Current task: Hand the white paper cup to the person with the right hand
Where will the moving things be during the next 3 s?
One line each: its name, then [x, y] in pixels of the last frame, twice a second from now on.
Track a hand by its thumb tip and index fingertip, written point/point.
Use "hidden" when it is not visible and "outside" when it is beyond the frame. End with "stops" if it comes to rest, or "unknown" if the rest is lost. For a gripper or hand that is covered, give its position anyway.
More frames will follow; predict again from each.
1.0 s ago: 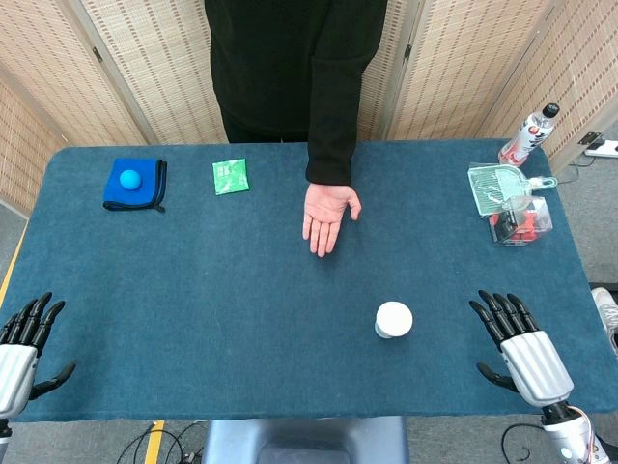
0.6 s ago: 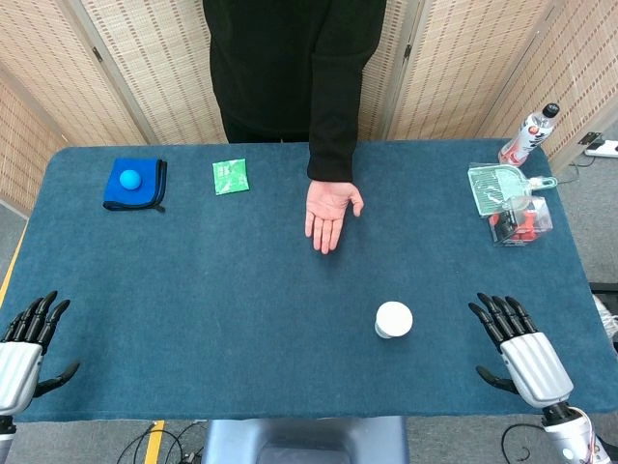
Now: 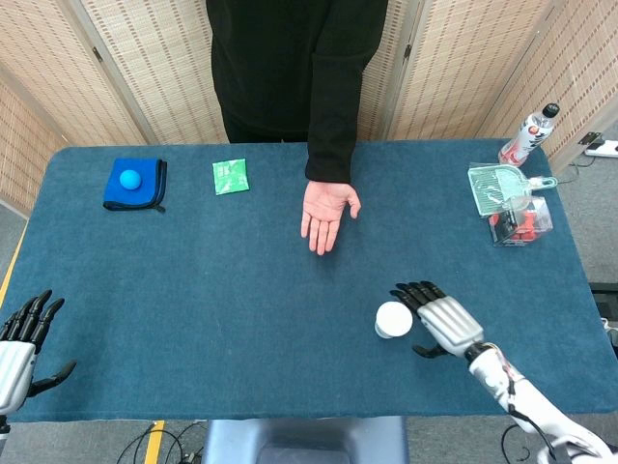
white paper cup: [393, 320] [393, 320] [391, 305] [349, 232] [322, 223] [329, 224] [334, 214]
left robot hand: [75, 361]/[64, 299] [72, 364]/[60, 302] [75, 363]/[63, 302] [68, 359]/[53, 295] [62, 358]/[45, 294] [66, 358]/[51, 295] [71, 360]/[58, 298]
right robot hand: [413, 348]/[390, 292] [384, 334]/[369, 306] [385, 316]/[371, 292] [339, 241]/[327, 213] [315, 236]/[303, 197] [349, 258]/[331, 200] [423, 297]/[406, 242]
person's hand: [353, 217]/[328, 250] [353, 219]/[328, 252] [356, 224]/[329, 257] [365, 232]/[342, 266] [350, 228]/[327, 257] [351, 229]/[329, 246] [351, 232]/[335, 241]

